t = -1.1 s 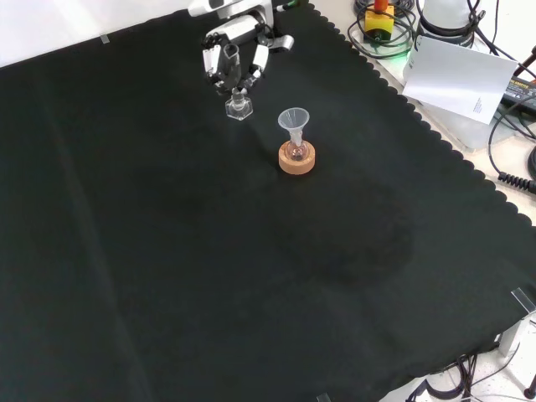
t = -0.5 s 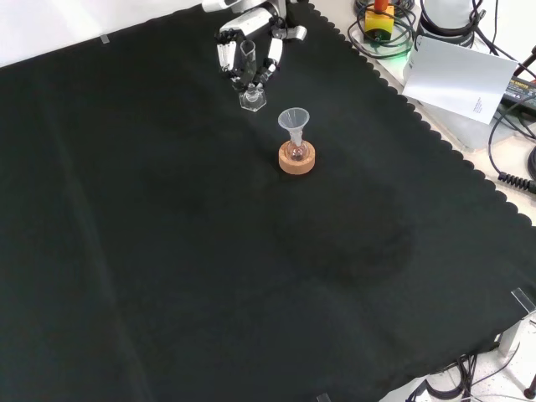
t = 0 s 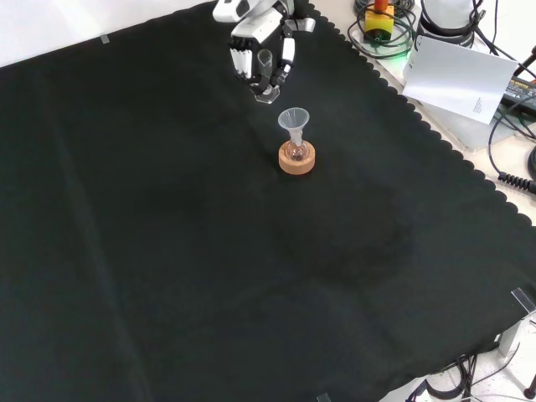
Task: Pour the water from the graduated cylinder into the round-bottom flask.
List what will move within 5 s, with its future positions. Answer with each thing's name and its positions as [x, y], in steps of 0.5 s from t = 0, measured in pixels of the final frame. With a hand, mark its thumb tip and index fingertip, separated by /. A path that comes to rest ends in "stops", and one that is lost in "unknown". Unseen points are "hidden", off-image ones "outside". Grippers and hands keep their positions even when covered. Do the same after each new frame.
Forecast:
clear graduated cylinder: [265, 75] [273, 76] [272, 66] [279, 67] [288, 71] [288, 70] [291, 76] [288, 76] [289, 75] [291, 79] [291, 83]
five-fingered robot hand: [274, 81]/[258, 81] [282, 82]/[266, 81] [280, 73]/[264, 72] [288, 75]/[273, 75] [296, 81]/[281, 82] [297, 79]/[282, 81] [301, 82]/[285, 86] [297, 81]/[282, 86] [298, 81]/[282, 86] [300, 83]/[284, 89] [301, 86]/[285, 91]

